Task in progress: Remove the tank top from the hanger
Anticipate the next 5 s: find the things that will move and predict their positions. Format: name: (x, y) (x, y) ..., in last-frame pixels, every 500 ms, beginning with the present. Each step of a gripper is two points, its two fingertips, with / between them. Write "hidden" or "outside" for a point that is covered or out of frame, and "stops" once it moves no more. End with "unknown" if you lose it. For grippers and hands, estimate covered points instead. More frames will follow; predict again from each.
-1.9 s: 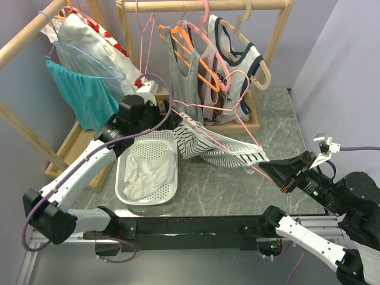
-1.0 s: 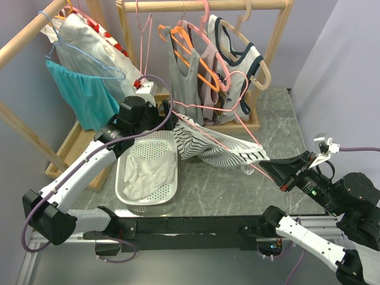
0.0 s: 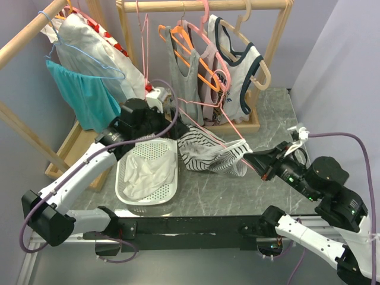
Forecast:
black-and-white striped tank top: (210, 151) (210, 151) (211, 151) (209, 153) (207, 153) (205, 154) (208, 166) (209, 173) stops
pink wire hanger: (215, 121) (208, 114) (210, 110) (210, 115) (214, 113) (211, 116) (205, 125) (200, 127) (196, 126) (200, 132) (204, 133)
robot's left gripper: (172, 124)/(189, 128) (182, 125)/(197, 131) (191, 120)/(207, 121) (196, 118)/(210, 117) (203, 111)/(203, 111) (200, 112)/(200, 112) (190, 115)/(191, 115) (187, 118)/(187, 118) (181, 114)/(181, 114) (187, 119)/(188, 119) (193, 122)/(193, 122)
robot's right gripper: (243, 152)/(243, 152) (236, 146)/(236, 146) (237, 145)/(237, 145) (236, 149)/(236, 149) (234, 156)/(234, 156) (231, 159)/(232, 159) (223, 162)/(231, 157) (218, 161)/(228, 157) (220, 163)/(231, 159) (207, 162)/(217, 155) (210, 155)/(215, 153)

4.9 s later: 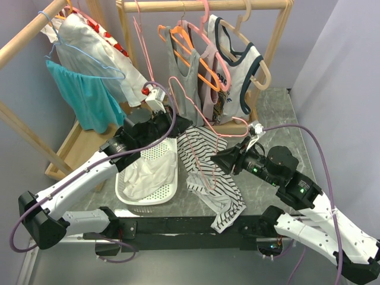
pink wire hanger: (204, 132) (211, 131) (222, 120) (211, 119) (208, 118) (207, 118) (206, 117) (207, 115) (207, 113) (190, 114) (178, 101)
robot's left gripper: (192, 121)/(192, 121) (189, 124)/(198, 124) (187, 143)/(199, 145) (191, 155)/(203, 166) (193, 174)/(215, 185) (186, 165)/(210, 173) (201, 169)/(202, 169) (202, 168)/(202, 168) (197, 166)/(197, 166) (198, 172)/(198, 172) (194, 157)/(194, 157)
robot's right gripper: (209, 157)/(215, 152) (217, 151)/(217, 151) (225, 138)/(225, 138) (214, 137)/(215, 136) (209, 135)/(209, 135) (209, 135)/(209, 135) (206, 136)/(206, 136) (205, 136)/(206, 135) (203, 136)/(204, 135) (192, 141)/(194, 140) (192, 144)/(199, 140)

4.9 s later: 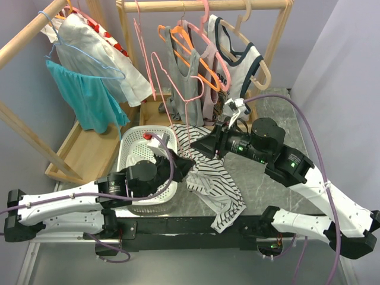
pink wire hanger: (179, 104) (177, 87) (173, 76) (167, 68) (158, 63) (155, 56) (153, 47) stops
pink wire hanger: (144, 49) (145, 49) (151, 48) (155, 48) (154, 48) (153, 47) (149, 46) (147, 46) (142, 45) (140, 46) (139, 48)
robot's left gripper: (194, 159)/(194, 159) (199, 149)/(199, 149) (193, 127)/(193, 127) (189, 122)/(189, 122) (176, 113)/(176, 113) (175, 103)/(175, 103) (169, 88)/(169, 88) (166, 87)/(166, 87) (160, 78)/(160, 78) (159, 85)/(159, 85) (155, 94)/(156, 89)
robot's right gripper: (190, 144)/(196, 140) (209, 144)/(216, 139) (222, 142)/(230, 137) (221, 142)/(230, 138) (218, 143)/(227, 139) (218, 145)/(228, 141) (217, 144)/(227, 140) (216, 144)/(227, 140) (215, 143)/(226, 140) (216, 143)/(228, 139) (218, 143)/(237, 140)

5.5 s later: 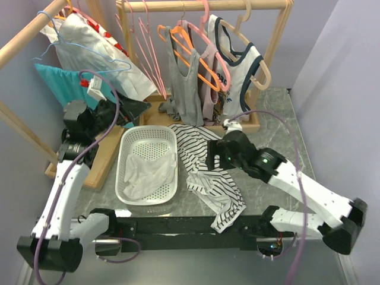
black-and-white striped tank top: (210, 175) (210, 175) (210, 175) (208, 176) (203, 159) (184, 155) (162, 151) (147, 160) (152, 174) (158, 175) (159, 175)
white perforated laundry basket: (147, 166) (147, 166) (147, 166) (147, 166) (147, 166) (147, 166) (147, 166) (147, 166) (148, 166) (154, 167) (155, 167)
robot's left gripper: (140, 108)/(150, 103) (137, 109)/(148, 114) (138, 111)/(149, 117) (138, 111)/(150, 117) (138, 109)/(149, 117) (132, 112)/(145, 118) (121, 110)/(137, 114) (120, 110)/(136, 113) (120, 111)/(136, 113) (125, 123)/(141, 122) (132, 119)/(147, 121)
robot's right gripper: (206, 161)/(227, 158) (198, 168)/(218, 166) (197, 171)/(216, 170) (207, 171)/(207, 171) (209, 130)/(209, 130) (178, 134)/(178, 134) (144, 122)/(144, 122) (135, 142)/(135, 142) (157, 164)/(157, 164) (163, 176)/(177, 171) (170, 146)/(187, 141)

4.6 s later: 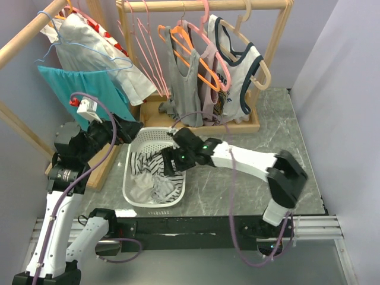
orange plastic hanger: (188, 53) (188, 53) (188, 53) (188, 53) (187, 53) (185, 51) (183, 49) (182, 49) (182, 49) stops
robot's left gripper: (125, 122)/(142, 122) (138, 114)/(153, 117) (175, 85)/(194, 85) (191, 75)/(211, 73) (195, 75)/(218, 71) (191, 75)/(214, 72) (176, 83)/(200, 79) (181, 79)/(206, 76) (177, 85)/(194, 83) (183, 81)/(183, 81) (177, 81)/(177, 81)
robot's right gripper: (164, 174)/(178, 168) (179, 142)/(199, 138) (214, 143)/(235, 144) (223, 147)/(244, 149) (226, 148)/(247, 150) (227, 148)/(248, 150) (224, 148)/(245, 150) (224, 149)/(244, 151) (228, 151)/(248, 154) (226, 151)/(246, 153) (223, 151)/(243, 153)

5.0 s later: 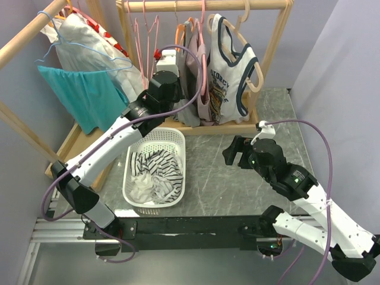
gray tank top: (184, 81) (176, 78) (167, 79) (176, 91) (190, 107) (207, 129) (212, 136) (213, 137) (221, 139) (227, 142) (228, 140)
orange plastic hanger: (179, 49) (169, 46) (159, 47) (172, 64) (193, 88) (219, 118) (230, 127) (232, 129) (230, 133) (228, 137) (230, 137)
robot's left gripper: (177, 82)/(178, 82) (165, 81)/(166, 81) (150, 86)/(150, 86) (154, 109)/(155, 109) (158, 128)/(158, 129) (174, 144)/(174, 145) (185, 150)/(185, 150) (187, 151)/(187, 151) (185, 154)/(186, 154) (180, 157)/(180, 157) (184, 160)/(184, 160)
robot's right gripper: (223, 151)/(244, 153) (221, 151)/(242, 153) (221, 147)/(241, 149) (226, 141)/(245, 142) (238, 135)/(254, 137) (255, 134)/(269, 136) (247, 129)/(262, 131) (255, 129)/(255, 129) (288, 137)/(288, 138) (293, 142)/(293, 142) (296, 129)/(297, 129)

